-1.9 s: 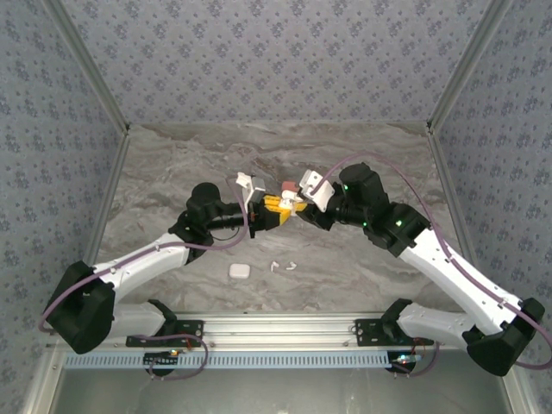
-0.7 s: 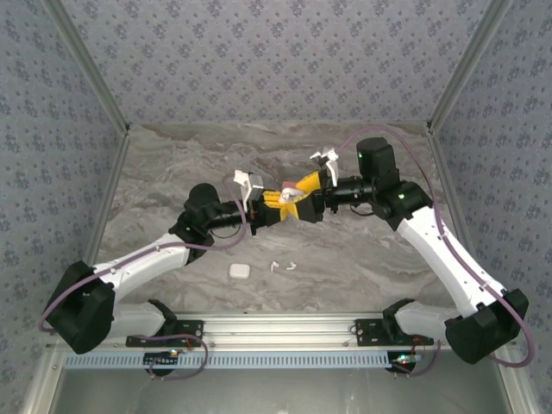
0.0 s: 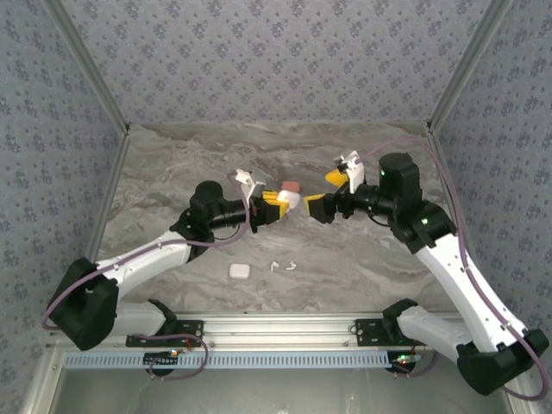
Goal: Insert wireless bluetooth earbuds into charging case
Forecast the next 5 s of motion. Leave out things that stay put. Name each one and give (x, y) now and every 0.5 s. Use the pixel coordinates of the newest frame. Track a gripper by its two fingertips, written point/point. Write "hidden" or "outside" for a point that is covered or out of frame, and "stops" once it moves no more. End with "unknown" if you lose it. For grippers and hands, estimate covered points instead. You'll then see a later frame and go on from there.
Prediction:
white charging case: (289, 199) (277, 220) (275, 224) (274, 227) hidden (273, 229) (273, 229) hidden hidden hidden (273, 229)
robot's left gripper: (286, 198)/(288, 202) (275, 221)/(278, 221) (273, 228)/(278, 228) (263, 223)/(276, 222) (213, 184)/(235, 180) (191, 195)/(213, 187) (188, 198)/(210, 189) (187, 198)/(210, 190) (217, 190)/(231, 188) (255, 194)/(263, 196) (265, 194)/(268, 195)
robot's right gripper: (304, 197)/(325, 175) (313, 190)/(337, 177) (314, 191)/(337, 177) (302, 208)/(325, 190) (263, 250)/(284, 226) (240, 281)/(248, 252) (239, 283)/(242, 262) (245, 268)/(247, 256) (263, 209)/(269, 197) (265, 198)/(272, 185) (265, 199)/(271, 186)

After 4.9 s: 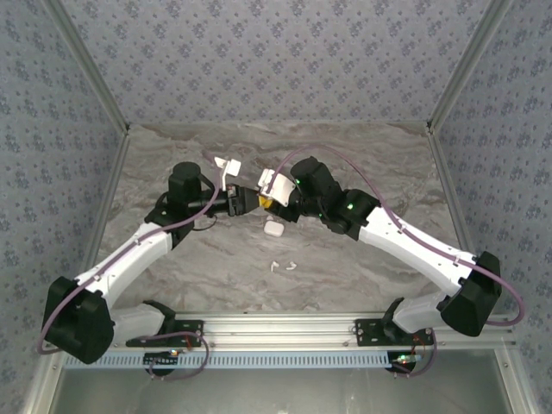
white charging case: hidden (266, 190) (271, 196) (270, 193) (270, 192) (266, 191) (247, 190) (234, 190) stops
robot's left gripper: (263, 194)/(268, 195) (260, 188)/(263, 189) (270, 196)/(272, 200) (270, 195)/(273, 198) (270, 194)/(272, 198) (270, 195)/(272, 198) (245, 193)/(249, 196) (233, 194)/(238, 196) stops
robot's right gripper: (265, 199)/(270, 186) (275, 195)/(292, 167) (282, 191)/(297, 164) (274, 194)/(289, 170) (277, 187)/(292, 168) (284, 179)/(300, 162) (279, 220)/(292, 210) (267, 263)/(276, 254) (267, 265)/(275, 258) (270, 266)/(275, 261) (270, 242)/(274, 238)

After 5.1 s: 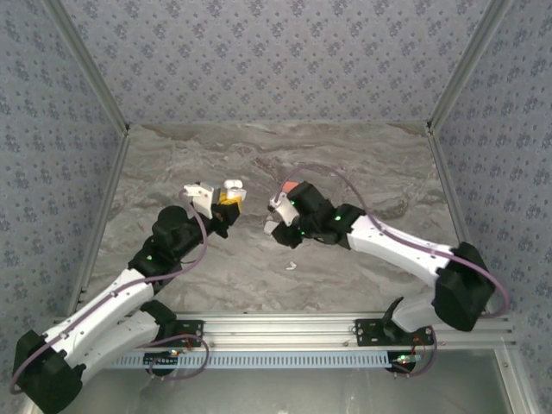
white charging case: (234, 191) (254, 201) (258, 203) (261, 204) (262, 205) (261, 203) (256, 201) (250, 199) (245, 198) stops
white earbud: hidden (274, 186) (267, 193) (259, 200) (258, 204) (257, 202) (253, 200) (247, 199) (242, 198) stops
robot's left gripper: (234, 195)/(239, 197) (254, 204)/(257, 208) (260, 209)/(263, 212) (261, 210)/(264, 213) (262, 210)/(265, 214) (261, 209)/(264, 213) (250, 202)/(253, 206) (246, 201)/(249, 204) stops
robot's right gripper: (272, 231)/(276, 227) (274, 186)/(279, 181) (265, 192)/(269, 185) (260, 196)/(264, 190) (259, 203)/(263, 196) (266, 197)/(276, 181) (286, 192)/(301, 181) (285, 252)/(302, 248) (279, 258)/(297, 250) (288, 266)/(302, 258) (286, 263)/(300, 256)

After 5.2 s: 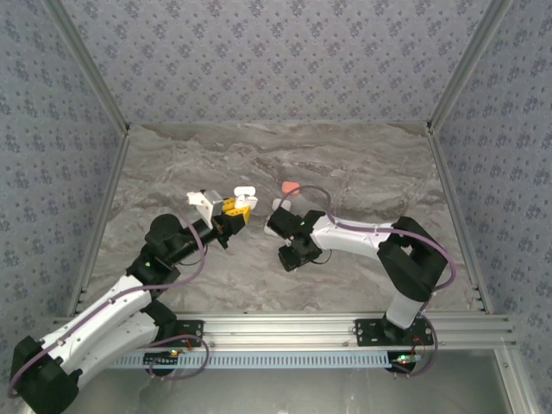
white charging case: (245, 198) (245, 198) (251, 198) (263, 198) (272, 198) (272, 196) (273, 196) (273, 197) (274, 193) (276, 189) (279, 176)
white earbud: (241, 198) (242, 198) (247, 198) (260, 198) (268, 198) (269, 195) (269, 195) (270, 196) (271, 192) (271, 189) (275, 176)
white earbud: (293, 267) hidden hidden hidden hidden hidden hidden hidden hidden (282, 185) (285, 173)
robot's left gripper: (244, 202)/(248, 206) (244, 202)/(248, 206) (248, 201)/(251, 205) (263, 203)/(266, 206) (272, 202)/(274, 206) (273, 199)/(275, 203) (273, 200)/(275, 203) (273, 201)/(276, 204) (274, 200)/(277, 204) (274, 198)/(277, 202) (278, 173)/(281, 178)
robot's right gripper: (287, 263)/(300, 256) (288, 263)/(296, 260) (289, 249)/(296, 245) (291, 190)/(299, 186) (281, 179)/(289, 174) (276, 185)/(284, 181) (275, 187)/(283, 182) (273, 189)/(282, 183) (273, 189)/(282, 184) (277, 182)/(292, 174) (300, 155)/(321, 139)

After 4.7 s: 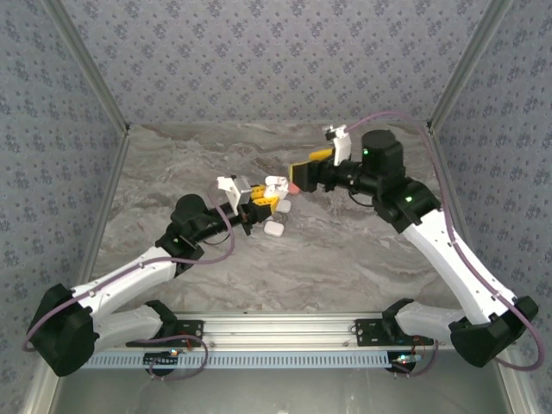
white charging case: (276, 188) (281, 169) (286, 149) stops
white earbud: (272, 187) (276, 169) (281, 151) stops
white earbud: (282, 185) (288, 166) (293, 148) stops
robot's left gripper: (275, 191)/(278, 196) (281, 160)/(285, 166) (285, 152)/(289, 158) stops
robot's right gripper: (289, 165)/(308, 154) (300, 156)/(320, 139) (302, 144)/(322, 129) (295, 135)/(318, 125) (292, 136)/(315, 128) (293, 138)/(317, 129) stops

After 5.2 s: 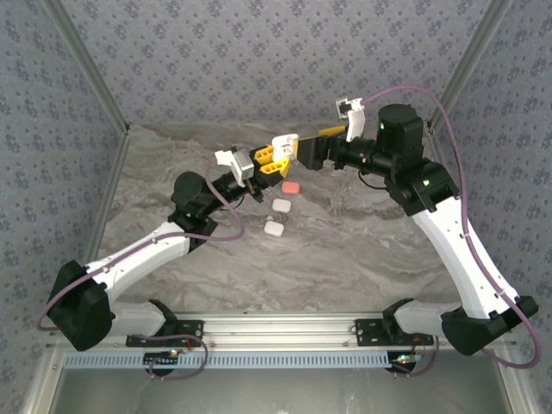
white charging case: (285, 148) (285, 148) (285, 148) (286, 150) (287, 155) (286, 168) (276, 200) (266, 238) (265, 257) stops
robot's left gripper: (285, 151)/(288, 157) (285, 151)/(288, 157) (285, 151)/(288, 157) (284, 154)/(287, 160) (285, 156)/(288, 162) (287, 158)/(290, 163) (280, 185)/(284, 188) (262, 246)/(265, 246) (266, 258)/(269, 257) (249, 257)/(266, 253) (187, 201)/(216, 196)
robot's right gripper: (295, 141)/(319, 131) (295, 141)/(319, 131) (299, 142)/(322, 131) (299, 145)/(315, 134) (280, 158)/(291, 143) (288, 163)/(302, 142) (324, 163)/(355, 158) (322, 182)/(351, 181) (325, 181)/(354, 181) (331, 179)/(361, 178) (375, 188)/(407, 193)

